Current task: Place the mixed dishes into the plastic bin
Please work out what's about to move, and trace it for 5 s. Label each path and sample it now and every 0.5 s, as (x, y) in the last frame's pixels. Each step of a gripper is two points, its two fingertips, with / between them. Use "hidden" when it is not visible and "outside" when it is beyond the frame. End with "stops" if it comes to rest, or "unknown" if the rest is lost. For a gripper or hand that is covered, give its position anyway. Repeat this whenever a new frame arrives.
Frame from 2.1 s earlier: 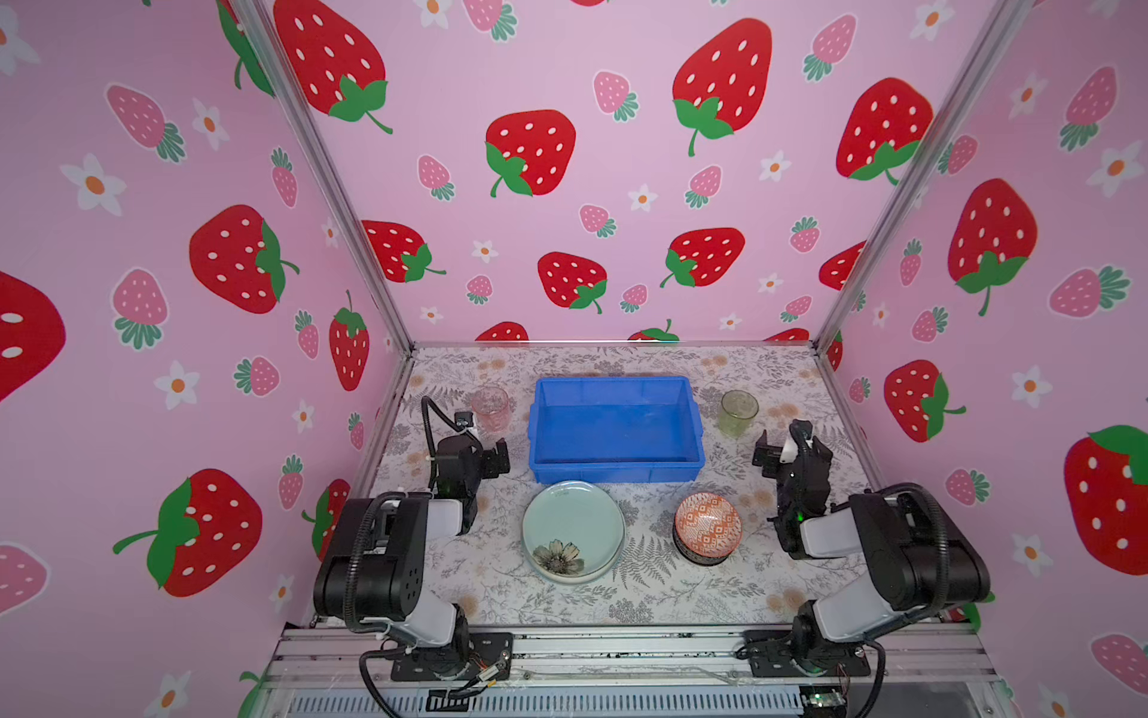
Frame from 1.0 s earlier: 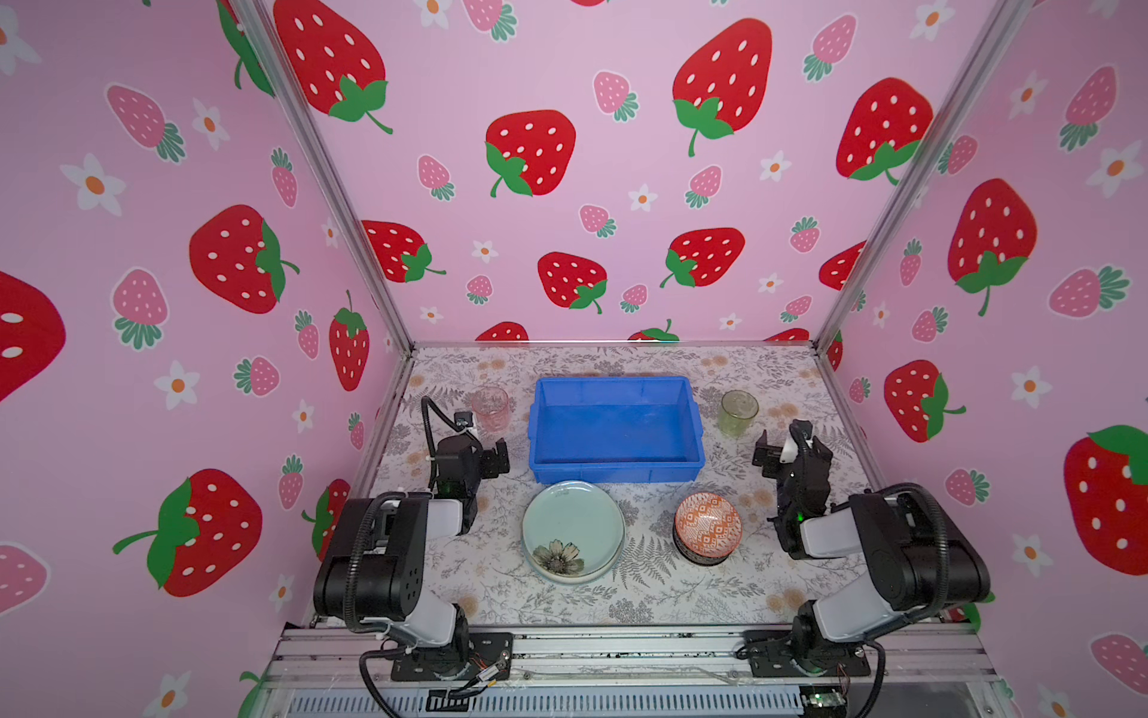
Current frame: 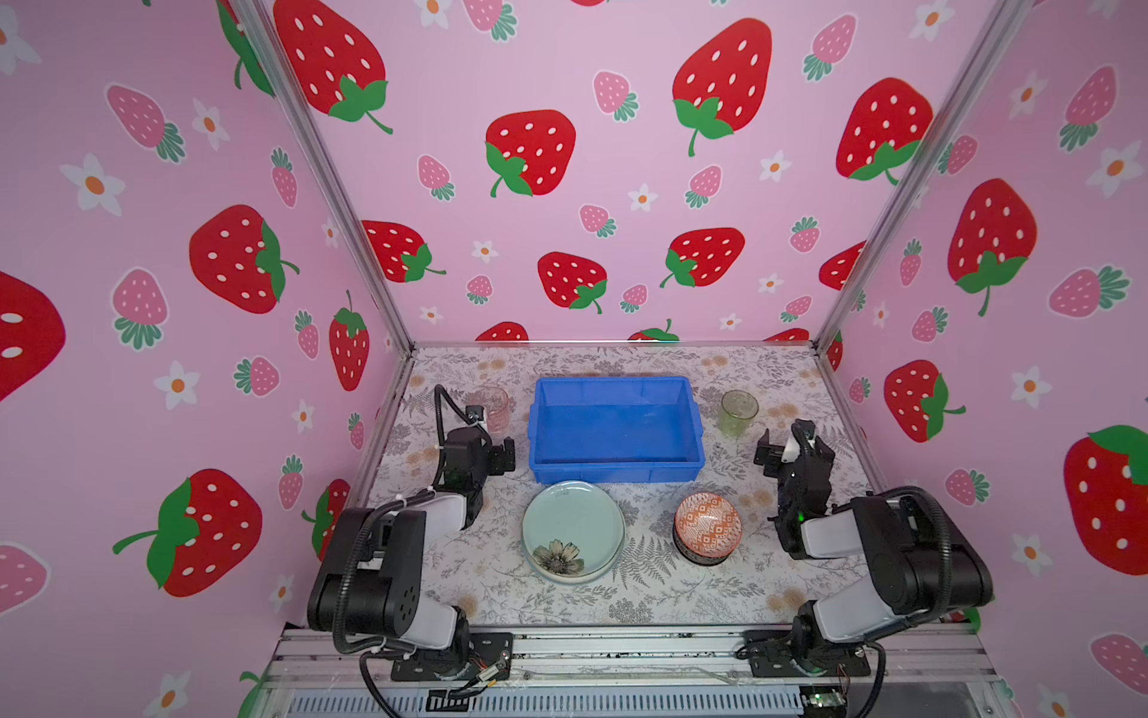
robot's left gripper: (464, 437)/(505, 437) (449, 390)/(496, 386) (458, 458)/(502, 440) (495, 522)/(530, 494) (500, 540)/(535, 509) (496, 541)/(532, 513) (496, 548)/(531, 518) (501, 543)/(535, 513) stops
robot's right gripper: (768, 430)/(814, 439) (782, 380)/(830, 391) (759, 379)/(805, 386) (668, 423)/(707, 413) (612, 471)/(651, 461) (608, 515)/(647, 504) (599, 520)/(637, 509) (589, 523)/(626, 514) stops

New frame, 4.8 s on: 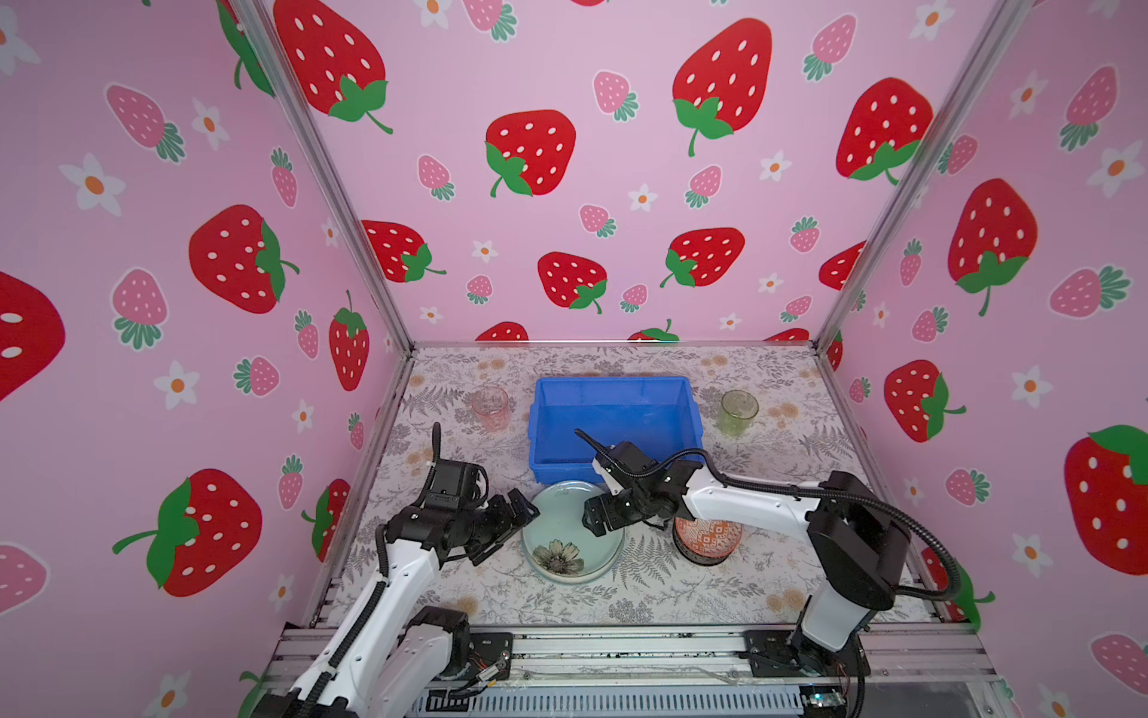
robot's left gripper: (504, 540)/(537, 511) (507, 544)/(539, 514) (514, 552)/(541, 523) (519, 549)/(535, 531) (518, 553)/(536, 531) (519, 555)/(531, 539) (520, 554)/(528, 543) (524, 544)/(526, 542) (523, 543)/(525, 540) (527, 529)/(529, 527) (536, 521)/(538, 519)
robot's right gripper: (584, 523)/(619, 513) (581, 525)/(612, 517) (577, 532)/(607, 525) (577, 533)/(606, 526) (575, 533)/(604, 527) (572, 533)/(601, 528) (572, 533)/(600, 527) (573, 531)/(601, 526) (571, 529)/(600, 523) (578, 507)/(606, 502) (616, 472)/(639, 473)

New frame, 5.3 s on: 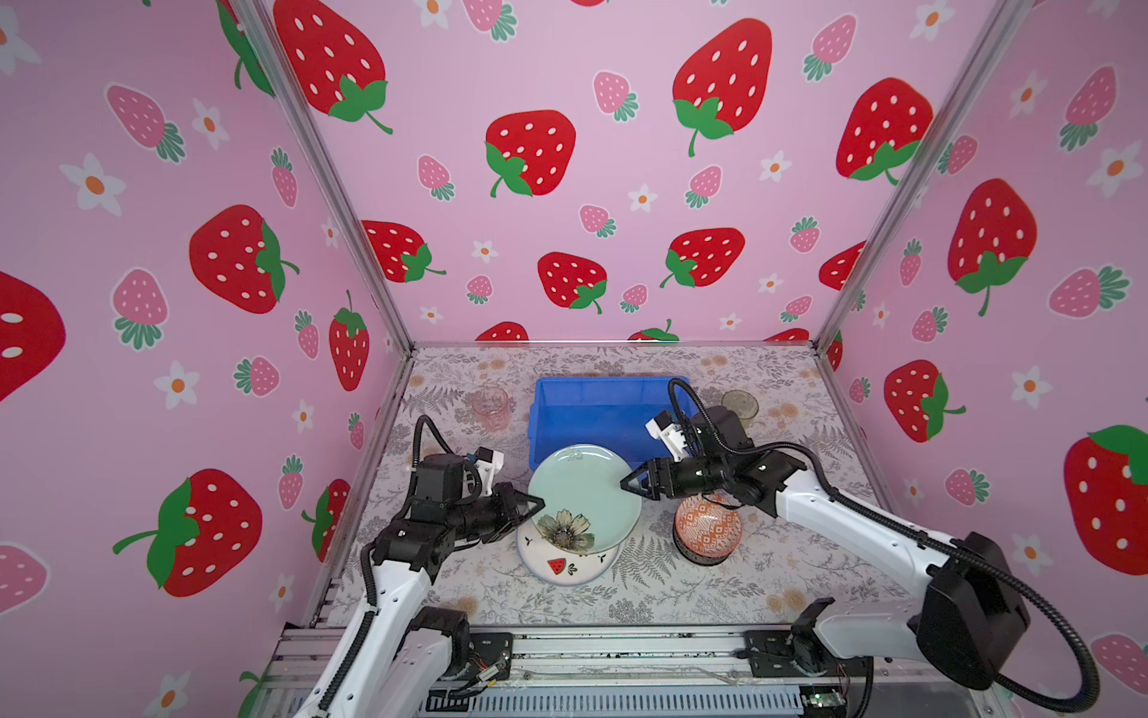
pale green flower plate: (585, 499) (590, 497) (590, 493) (590, 495) (593, 477) (595, 440) (590, 421) (589, 424) (590, 431) stops
robot's left gripper: (541, 503)/(543, 502) (545, 499)/(546, 498) (545, 495)/(546, 494) (536, 496)/(554, 485) (499, 489)/(532, 474) (478, 489)/(515, 473) (475, 487)/(508, 467) (467, 484)/(496, 459) stops
robot's right gripper: (623, 485)/(642, 487) (622, 484)/(631, 486) (627, 481)/(628, 481) (626, 483)/(627, 483) (631, 468)/(632, 468) (635, 432)/(636, 433) (624, 416)/(626, 417) (622, 423)/(623, 424) (620, 431)/(622, 432) (617, 432)/(618, 434) (610, 420)/(621, 430)

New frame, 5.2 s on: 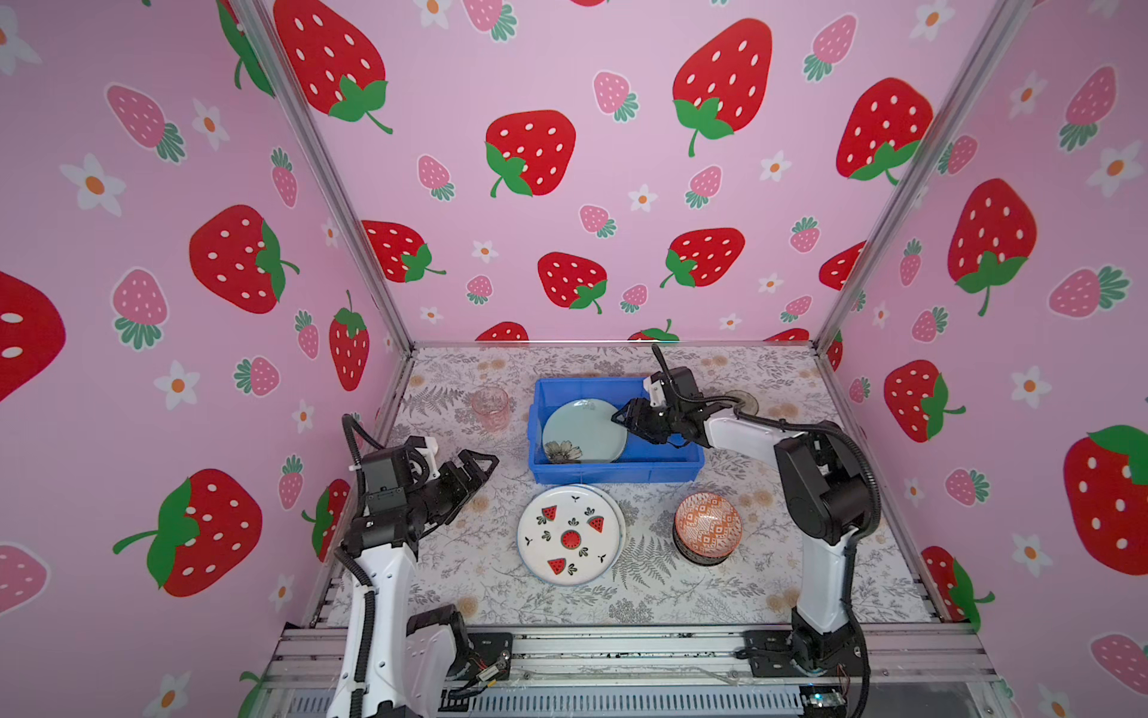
robot's left gripper: (470, 487)/(495, 459) (473, 490)/(497, 461) (491, 506)/(522, 483) (507, 538)/(538, 513) (507, 557)/(539, 529) (516, 552)/(545, 526) (519, 555)/(547, 529) (522, 554)/(542, 534) (522, 553)/(535, 541) (525, 551)/(530, 545) (528, 539)/(530, 537)
robot's right gripper: (612, 418)/(627, 428) (616, 402)/(646, 412) (594, 472)/(633, 462) (597, 515)/(633, 503) (588, 523)/(624, 511) (585, 530)/(621, 519) (582, 535)/(617, 524) (579, 537)/(613, 528) stops

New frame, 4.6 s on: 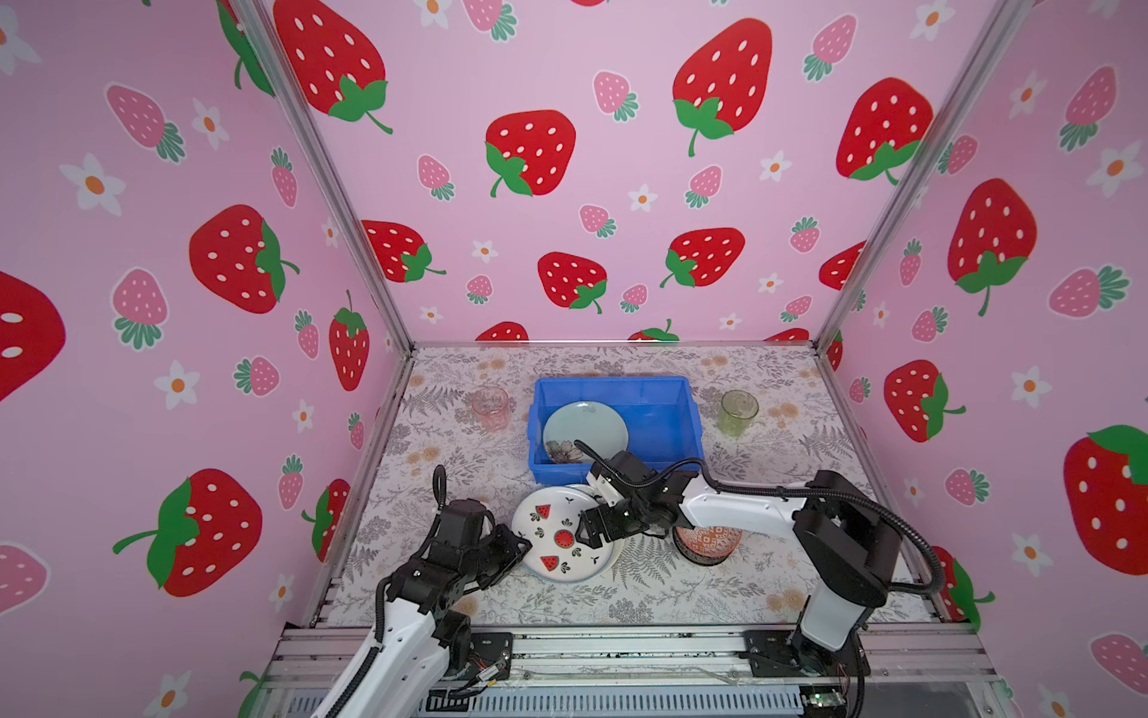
white watermelon plate: (563, 533) (565, 530) (570, 526) (588, 503) (603, 482) (610, 474) (612, 471) (611, 470) (608, 463) (604, 445) (601, 428)
robot's left gripper: (526, 548)/(530, 544) (529, 538)/(531, 536) (532, 534)/(534, 531) (548, 506)/(550, 504) (562, 481)/(564, 479) (566, 468)/(568, 468) (569, 467)/(571, 465) (569, 465)/(571, 463) (559, 468)/(577, 455) (503, 451)/(536, 438) (484, 477)/(522, 466)
robot's right gripper: (576, 539)/(609, 531) (579, 538)/(613, 530) (592, 483)/(625, 480) (626, 475)/(654, 478) (630, 476)/(650, 480) (636, 463)/(645, 466) (645, 462)/(651, 465) (648, 462)/(651, 463) (648, 464)/(650, 465) (641, 444)/(643, 445) (635, 417)/(637, 419)

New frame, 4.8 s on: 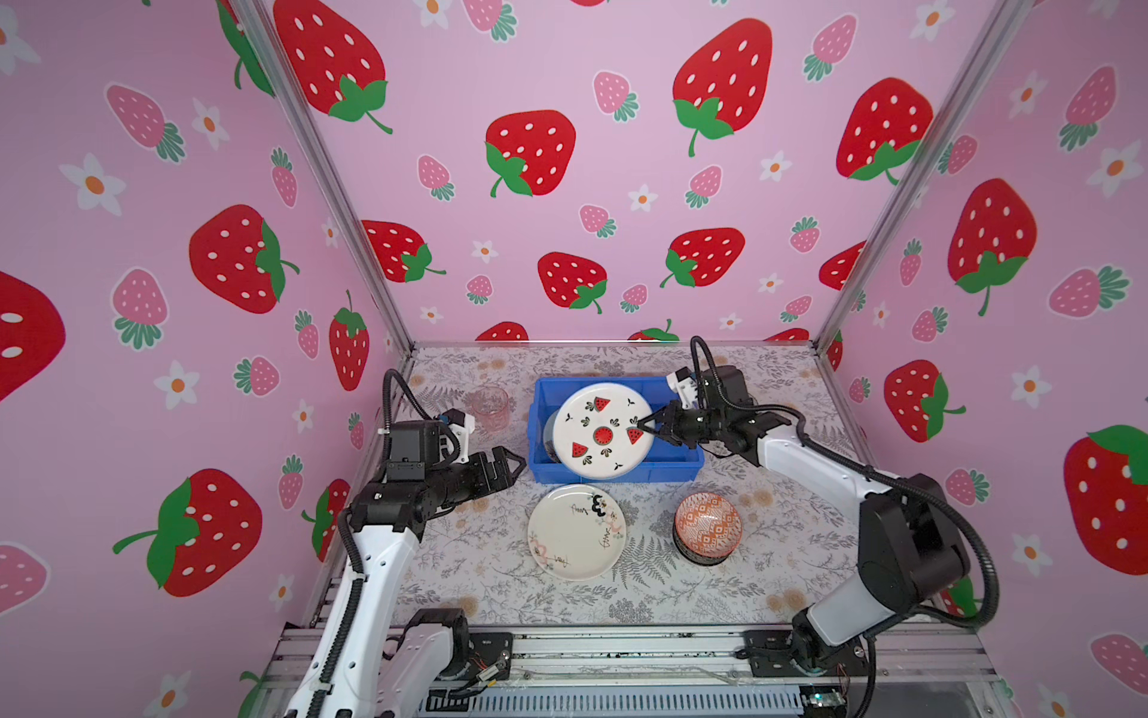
robot's left gripper: (487, 475)/(523, 462) (482, 478)/(520, 466) (482, 478)/(520, 466) (482, 478)/(520, 466) (482, 478)/(520, 466) (481, 478)/(520, 466) (481, 479)/(520, 467) (480, 479)/(518, 467) (478, 480)/(517, 467) (477, 484)/(517, 471) (483, 504)/(520, 482)
robot's right gripper: (639, 424)/(641, 426) (629, 413)/(631, 415) (622, 418)/(624, 420) (614, 424)/(616, 426) (611, 422)/(619, 428) (614, 424)/(625, 431) (615, 426)/(629, 431) (614, 425)/(629, 430) (618, 404)/(639, 409) (600, 452)/(636, 444) (599, 502)/(636, 488)

